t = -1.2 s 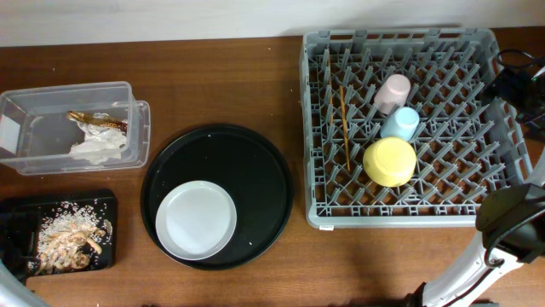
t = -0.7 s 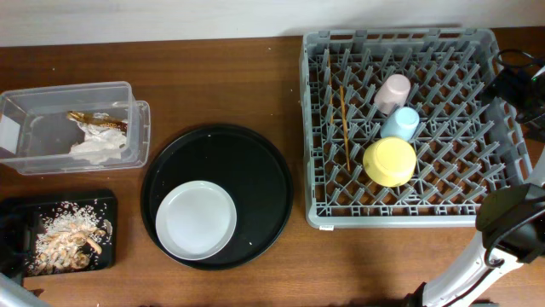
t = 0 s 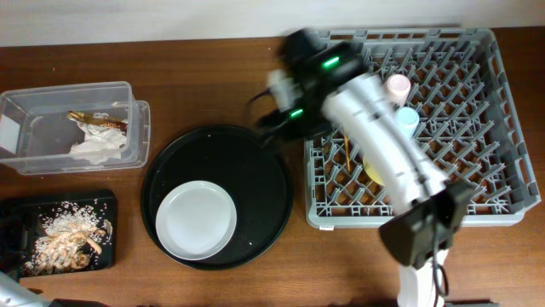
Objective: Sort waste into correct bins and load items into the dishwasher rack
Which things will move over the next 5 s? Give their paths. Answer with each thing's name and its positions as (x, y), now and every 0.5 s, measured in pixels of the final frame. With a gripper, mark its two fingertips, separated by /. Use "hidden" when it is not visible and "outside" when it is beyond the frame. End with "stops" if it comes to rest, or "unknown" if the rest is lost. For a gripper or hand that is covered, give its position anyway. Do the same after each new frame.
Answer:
white plate: (196, 220) (248, 165) (300, 110) hidden hidden (352, 105) stops
left gripper: (24, 217)/(22, 256) (25, 217)/(24, 256) (27, 217)/(25, 256) (27, 217)/(26, 256) (27, 217)/(26, 256) (27, 217)/(26, 256) (27, 217)/(26, 256) (27, 217)/(26, 256) (27, 217)/(26, 256) (49, 197)/(62, 222) (87, 184)/(119, 192)
right gripper: (259, 128)/(266, 147) (294, 115)/(300, 129) (329, 102)/(333, 112) (342, 108)/(347, 119) (336, 130)/(343, 146) (353, 190)/(365, 220) (372, 199)/(427, 164) (354, 202)/(397, 179) (381, 188)/(430, 182) stops

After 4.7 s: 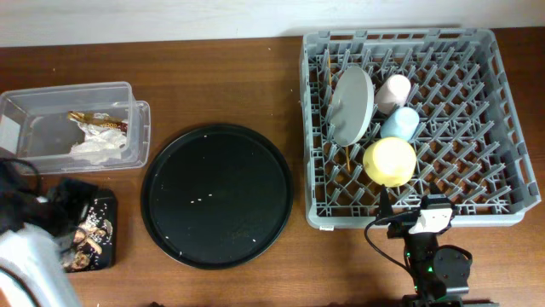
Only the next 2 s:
left gripper: (68, 180)/(94, 193) (103, 187)/(142, 192) (130, 193)/(181, 193) stops

